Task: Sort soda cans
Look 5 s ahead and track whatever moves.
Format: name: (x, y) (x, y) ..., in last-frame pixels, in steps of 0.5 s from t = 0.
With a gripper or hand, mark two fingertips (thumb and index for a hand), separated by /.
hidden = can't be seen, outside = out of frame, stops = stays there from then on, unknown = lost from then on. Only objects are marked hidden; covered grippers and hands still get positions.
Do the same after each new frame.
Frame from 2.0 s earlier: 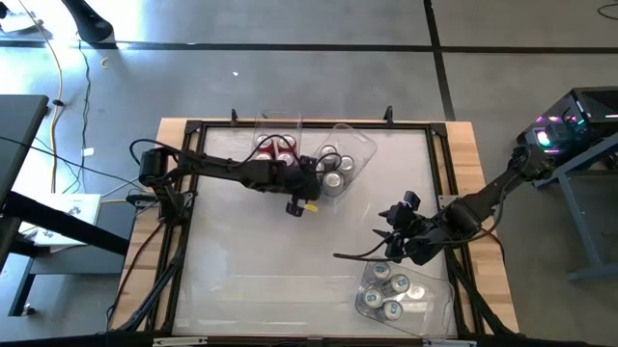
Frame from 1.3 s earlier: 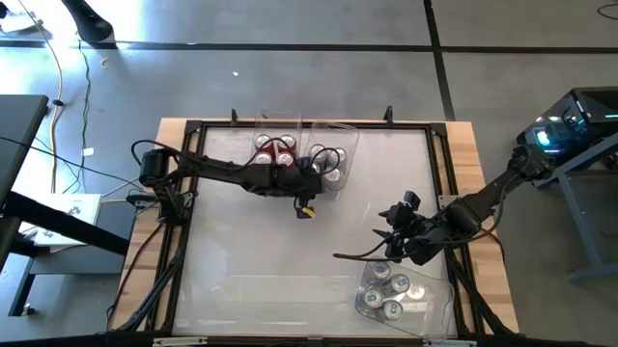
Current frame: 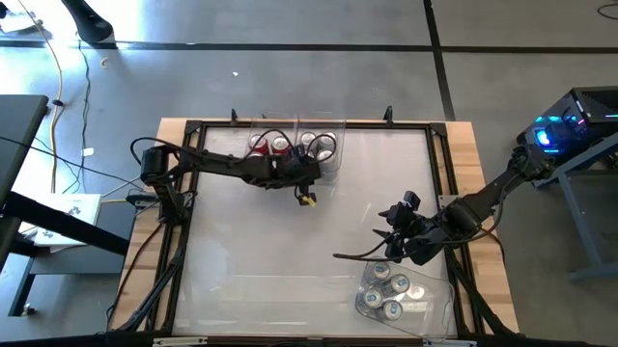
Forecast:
clear bin of blue cans: (404, 297) (404, 297) (404, 297) (404, 297) (404, 297) (404, 297) (404, 297) (404, 297) (402, 294) (395, 280) (385, 261)
robot's left gripper: (315, 169)/(315, 169) (314, 166)/(316, 175) (280, 176)/(281, 184) (237, 188)/(237, 188) (251, 177)/(251, 177) (253, 178)/(253, 178) (252, 187)/(252, 187) (256, 193)/(256, 193) (261, 196)/(261, 196) (264, 196)/(264, 196) (265, 198)/(265, 198)
robot's right gripper: (374, 230)/(379, 215) (374, 230)/(379, 215) (374, 229)/(379, 214) (373, 224)/(379, 209) (373, 224)/(379, 210) (373, 224)/(379, 209) (389, 277)/(389, 260) (420, 284)/(426, 272) (418, 283)/(422, 272) (403, 258)/(404, 257) (383, 228)/(383, 228)

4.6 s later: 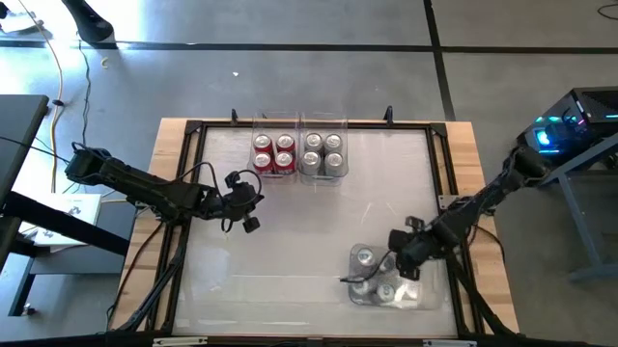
clear bin of blue cans: (393, 278) (383, 257) (374, 237) (374, 236) (374, 234) (374, 234) (375, 234) (375, 234) (375, 231) (376, 224) (382, 200)
robot's left gripper: (264, 197)/(264, 197) (268, 201)/(268, 201) (290, 220)/(290, 221) (307, 236)/(305, 240) (316, 235)/(310, 245) (334, 241)/(323, 251) (337, 241)/(329, 248) (337, 244)/(334, 247) (337, 246)/(335, 247) (339, 247)/(338, 248) (355, 230)/(354, 230)
robot's right gripper: (399, 252)/(399, 252) (381, 224)/(381, 223) (372, 212)/(372, 211) (371, 209)/(369, 197) (388, 203)/(388, 190) (392, 244)/(391, 229) (409, 214)/(420, 207) (399, 207)/(411, 200) (394, 203)/(400, 198) (391, 196)/(392, 195) (386, 163)/(386, 163)

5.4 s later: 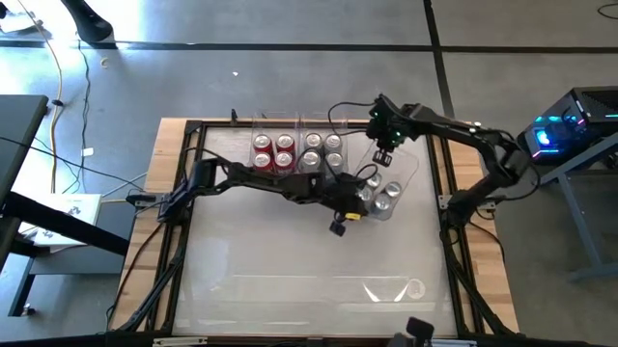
clear bin of blue cans: (385, 181) (380, 168) (376, 160) (376, 157) (374, 157) (374, 157) (374, 157) (374, 157) (373, 155) (372, 151) (371, 147)
human hand: outside (417, 336)/(421, 321) (412, 326)/(417, 310) (412, 323)/(409, 295) (423, 326)/(423, 293) outside outside outside outside outside outside
robot's left gripper: (368, 214)/(368, 214) (370, 195)/(370, 195) (371, 190)/(371, 190) (369, 185)/(369, 191) (365, 186)/(365, 195) (353, 180)/(352, 189) (302, 180)/(303, 186) (292, 180)/(294, 185) stops
robot's right gripper: (381, 146)/(381, 146) (372, 131)/(372, 131) (364, 126)/(364, 125) (366, 123)/(366, 115) (374, 110)/(377, 97) (377, 131)/(380, 119) (372, 200)/(372, 190) (367, 195)/(371, 183) (366, 187)/(366, 186) (368, 184)/(368, 184) (371, 176)/(371, 176)

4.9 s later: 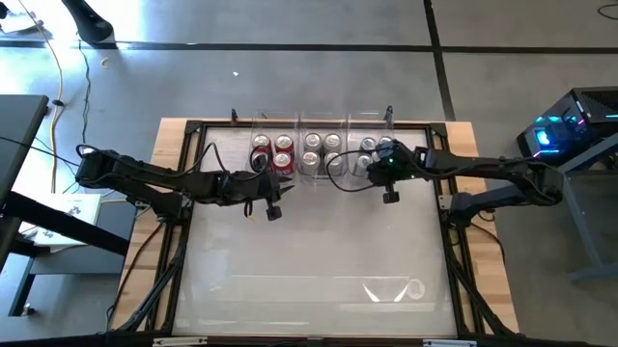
robot's left gripper: (292, 180)/(294, 185) (292, 180)/(294, 185) (291, 176)/(294, 183) (262, 155)/(265, 160) (233, 166)/(233, 166) (247, 167)/(247, 167) (248, 167)/(248, 167) (248, 167)/(248, 167) (249, 166)/(249, 166) (244, 161)/(244, 161) (243, 161)/(243, 161)
robot's right gripper: (371, 178)/(371, 178) (372, 177)/(371, 174) (369, 177)/(369, 164) (381, 180)/(382, 167) (399, 187)/(402, 179) (397, 182)/(401, 176) (399, 176)/(405, 170) (401, 170)/(407, 165) (399, 172)/(405, 166) (410, 160)/(416, 155) (401, 175)/(402, 168)

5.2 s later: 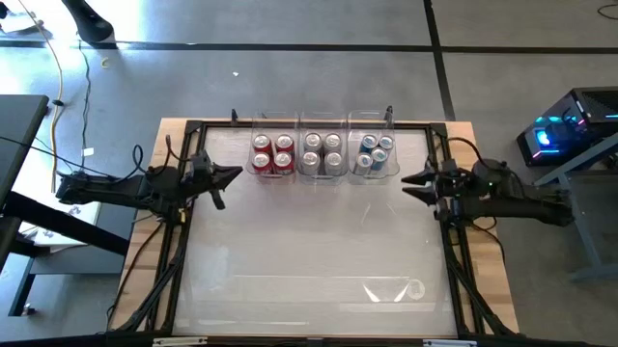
robot's left gripper: (243, 168)/(243, 168) (233, 168)/(233, 168) (235, 182)/(235, 182) (242, 201)/(242, 201) stops
robot's right gripper: (401, 188)/(400, 180) (405, 208)/(401, 200) (399, 211)/(396, 203) (396, 214)/(393, 205) (389, 208)/(388, 199) stops

